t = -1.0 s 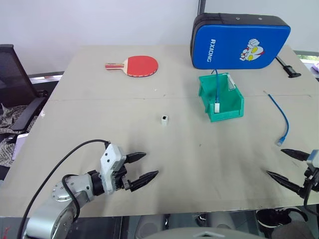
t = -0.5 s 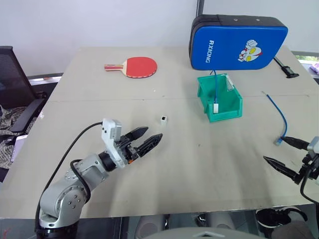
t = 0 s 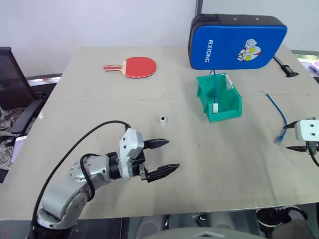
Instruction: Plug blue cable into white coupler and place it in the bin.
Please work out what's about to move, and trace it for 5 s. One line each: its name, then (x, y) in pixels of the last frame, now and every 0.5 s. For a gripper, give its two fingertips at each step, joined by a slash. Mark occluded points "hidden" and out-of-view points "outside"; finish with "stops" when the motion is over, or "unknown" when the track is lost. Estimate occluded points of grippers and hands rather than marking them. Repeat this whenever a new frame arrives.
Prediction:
blue network cable: (285, 119) (285, 119) (269, 129) (234, 134) (234, 136) (234, 138) (218, 131) (218, 130) (225, 126) (226, 127) (231, 126)
left gripper: (169, 141)/(180, 164) (168, 142)/(180, 166) (169, 141)/(181, 164) (176, 140)/(186, 159) (191, 143)/(197, 155) (207, 146)/(208, 150) (197, 139)/(198, 141) (197, 139)/(198, 141) (197, 141)/(198, 142) (186, 135)/(190, 139) (168, 124)/(175, 132)
right gripper: (283, 128)/(286, 147) (276, 133)/(281, 144) (249, 140)/(250, 144) (221, 146)/(219, 154) (244, 154)/(234, 168) (267, 162)/(249, 182) (229, 147)/(213, 159) (211, 134)/(203, 140) (205, 131)/(201, 135) (207, 131)/(204, 134) (212, 130)/(209, 133)

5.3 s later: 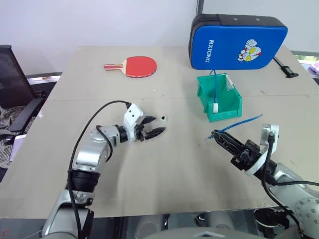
blue network cable: (234, 125) (236, 128) (237, 128) (239, 114) (224, 112) (214, 110) (207, 110) (205, 109) (240, 82) (245, 77) (228, 91)
white coupler: (164, 120) (164, 120) (164, 119) (186, 136) (192, 143) (194, 146) (194, 147) (194, 146) (211, 117) (220, 103) (220, 110)
left gripper: (157, 118)/(166, 128) (160, 115)/(166, 126) (163, 116)/(168, 122) (185, 132)/(190, 140) (191, 139)/(195, 148) (194, 142)/(197, 151) (194, 142)/(197, 151) (195, 139)/(198, 154) (185, 125)/(192, 144) (175, 113)/(188, 130) (171, 110)/(187, 126)
right gripper: (214, 130)/(211, 133) (215, 133)/(212, 135) (216, 133)/(212, 136) (211, 128)/(208, 132) (202, 133)/(200, 137) (195, 134)/(194, 139) (194, 137)/(193, 142) (193, 137)/(192, 143) (216, 106)/(213, 111) (238, 85)/(228, 91) (251, 84)/(236, 93)

